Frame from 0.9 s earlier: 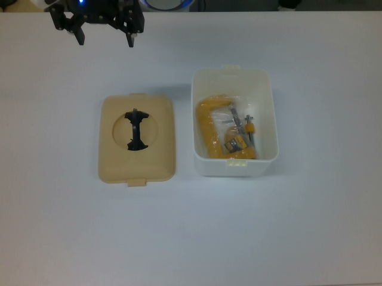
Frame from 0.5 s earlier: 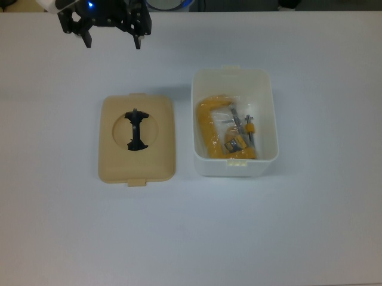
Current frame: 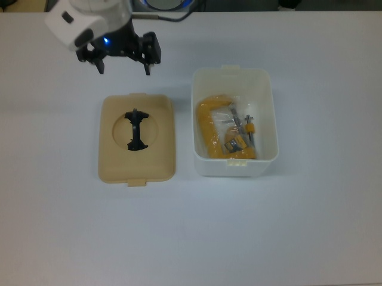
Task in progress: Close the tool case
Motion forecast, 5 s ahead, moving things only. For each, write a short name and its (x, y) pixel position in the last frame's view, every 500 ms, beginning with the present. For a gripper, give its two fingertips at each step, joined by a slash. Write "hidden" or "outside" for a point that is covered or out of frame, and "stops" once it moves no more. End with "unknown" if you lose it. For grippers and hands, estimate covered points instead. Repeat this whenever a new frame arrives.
tan lid with black handle: (137, 139) (137, 139) (137, 139) (137, 139) (136, 138) (131, 133) (115, 114) (119, 102) (154, 101) (187, 100) (212, 100)
gripper: (105, 71)/(147, 73) (114, 102)/(153, 103) (120, 119)/(157, 120) (124, 126)/(154, 127) (131, 128)/(146, 128) (131, 125)/(135, 125) (108, 96)/(112, 97) (113, 84)/(118, 84) (151, 83)/(156, 84) (189, 82)/(194, 82) (211, 81)/(216, 81)

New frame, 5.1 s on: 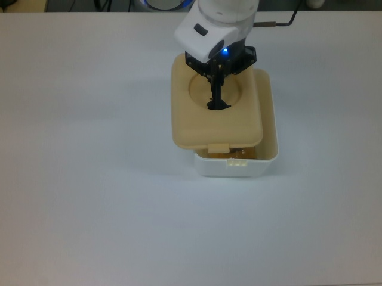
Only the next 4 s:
tan lid with black handle: (216, 100) (228, 110) stops
gripper: (216, 82)/(220, 82) (229, 93)/(234, 93) (227, 97)/(244, 97) (214, 94)/(253, 95) (208, 78)/(251, 78) (175, 67)/(219, 68) (141, 59)/(186, 63) (119, 59)/(163, 63) (114, 58)/(159, 63)

